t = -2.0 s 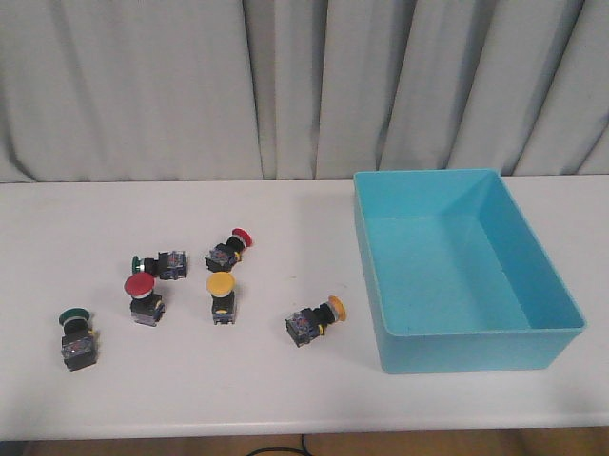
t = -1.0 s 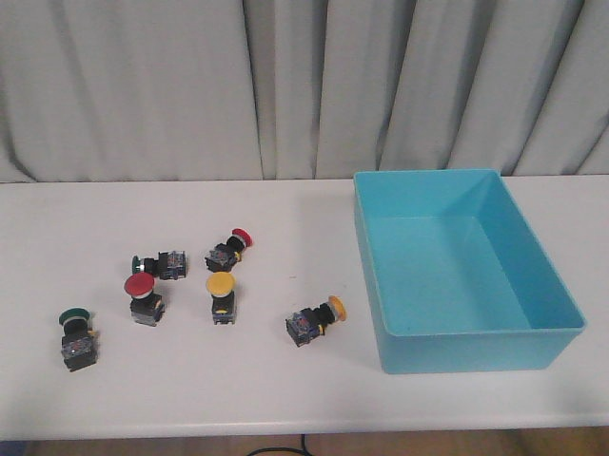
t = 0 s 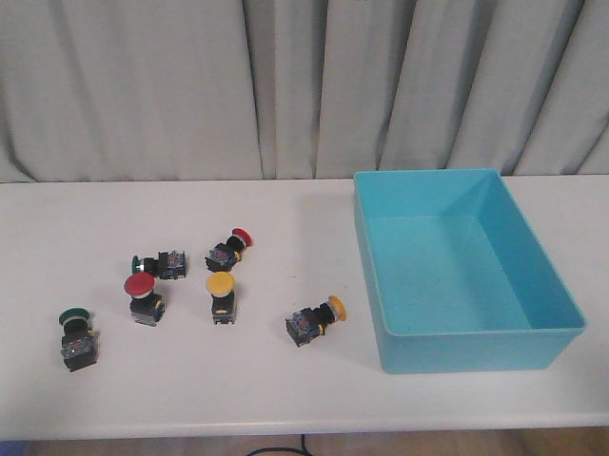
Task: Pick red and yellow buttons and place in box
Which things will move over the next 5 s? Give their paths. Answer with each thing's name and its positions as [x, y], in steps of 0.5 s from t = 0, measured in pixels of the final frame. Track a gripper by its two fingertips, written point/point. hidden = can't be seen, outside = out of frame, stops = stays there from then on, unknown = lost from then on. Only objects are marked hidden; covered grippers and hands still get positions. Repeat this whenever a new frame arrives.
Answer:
red mushroom push button: [144, 299] [144, 299] [144, 299] [144, 299] [144, 299] [144, 299] [144, 299] [141, 303] [154, 285] [242, 250] [371, 232]
robot's left gripper: outside outside outside [78, 155]/[123, 166] [123, 237]/[159, 246] [131, 268]/[165, 277] [133, 281]/[167, 290] [139, 286]/[160, 291] [121, 268]/[145, 272] [227, 202]/[243, 198] [328, 205]/[344, 198]
robot's right gripper: outside outside outside outside outside outside outside outside [557, 235]/outside [435, 309]/[455, 224] [436, 290]/[462, 205]

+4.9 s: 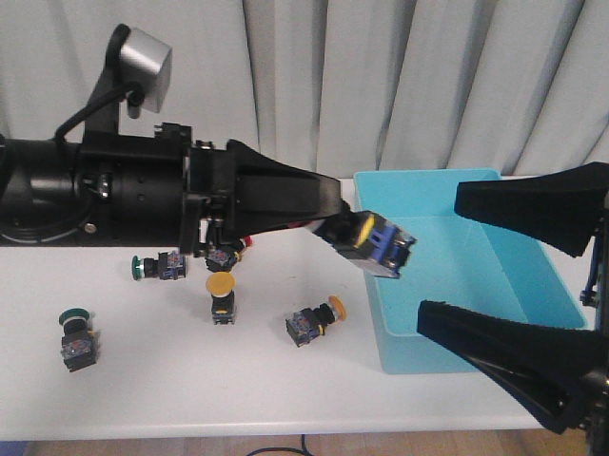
red mushroom push button: [360, 234] [411, 225] [422, 216] [424, 208] [453, 151] [470, 153] [437, 224] [417, 270] [418, 286] stops
robot's left gripper: [313, 205]/[329, 199] [357, 198]/[374, 185] [365, 189]/[379, 172] [368, 187]/[381, 170] [361, 195]/[383, 187] [325, 235]/[360, 257] [305, 278]/[323, 299] [308, 281]/[319, 295] [244, 284]/[253, 301] [154, 224]/[188, 245] [189, 200]/[227, 219]
robot's right gripper: [436, 293]/[461, 207] [438, 276]/[467, 193] [440, 269]/[468, 195] [449, 241]/[466, 198] [461, 205]/[478, 172] [518, 150]/[544, 144] [427, 238]/[443, 236] [413, 260]/[442, 258] [410, 118]/[444, 107] [538, 106]/[584, 45] [536, 172]/[576, 111]

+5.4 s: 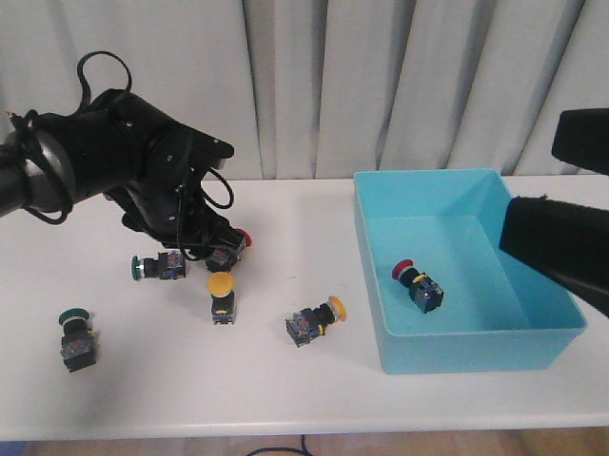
yellow mushroom push button: [222, 298] [222, 298] [222, 298] [222, 298] [222, 298] [222, 298] [222, 298] [215, 303] [328, 247] [421, 203] [437, 188]
robot's left gripper: [176, 234]/[211, 251] [208, 267]/[237, 278] [212, 267]/[240, 278] [206, 267]/[243, 284] [212, 255]/[249, 272] [212, 278]/[247, 295] [215, 279]/[246, 294] [212, 282]/[233, 293] [283, 194]/[306, 198] [377, 168]/[398, 168] [384, 164]/[405, 161]
robot's right gripper: [528, 202]/[562, 136] [527, 202]/[562, 137] [527, 202]/[562, 137] [528, 202]/[561, 137] [528, 201]/[561, 137] [528, 201]/[561, 137] [528, 202]/[561, 137] [515, 199]/[548, 138] [453, 254]/[468, 171] [459, 207]/[487, 132] [458, 202]/[490, 130]

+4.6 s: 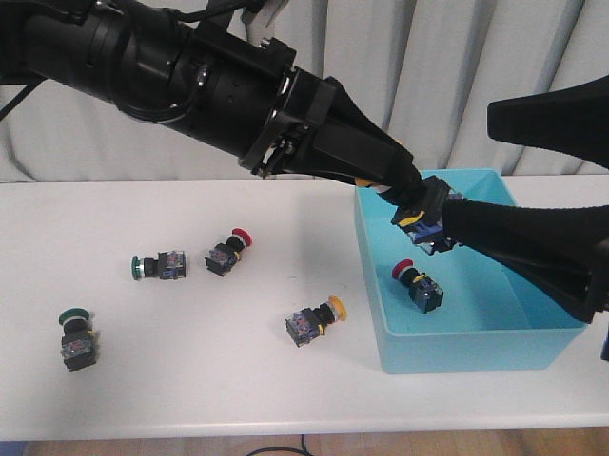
yellow mushroom push button: [421, 203] [442, 183] [470, 160] [482, 144] [484, 138] [498, 92] [469, 162] hidden hidden [449, 267] [449, 267]
robot's left gripper: [377, 169]/[398, 168] [392, 156]/[413, 152] [414, 132]/[434, 121] [426, 116]/[445, 102] [417, 127]/[435, 119] [382, 153]/[408, 157] [359, 181]/[380, 190] [362, 183]/[375, 189] [347, 191]/[359, 199] [305, 187]/[316, 198] [67, 54]/[67, 55]
robot's right gripper: [461, 199]/[492, 126] [456, 207]/[488, 135] [458, 198]/[492, 129] [463, 192]/[488, 141] [463, 191]/[479, 155] [505, 81]/[535, 58] [447, 196]/[468, 190] [431, 267]/[450, 263] [416, 265]/[452, 260] [425, 132]/[431, 129] [539, 86]/[539, 86]

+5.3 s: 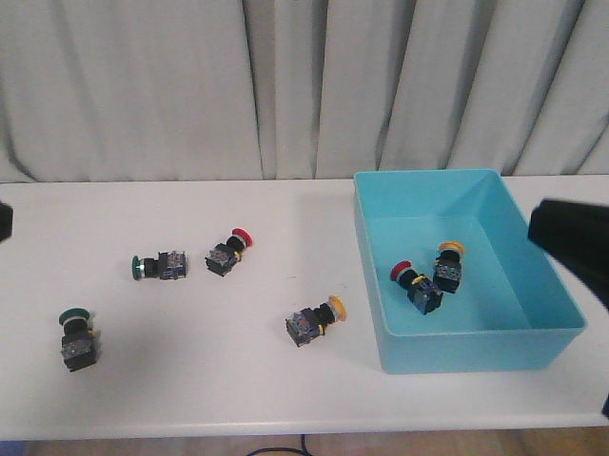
robot's left gripper: outside [15, 287]/[15, 287] [15, 284]/[15, 284] outside outside outside stops
robot's right gripper: [543, 219]/[543, 219] [537, 344]/[537, 344] [534, 349]/[534, 349] [533, 350]/[533, 350] [531, 353]/[531, 353] [528, 358]/[528, 358] [528, 360]/[528, 360] outside outside outside outside

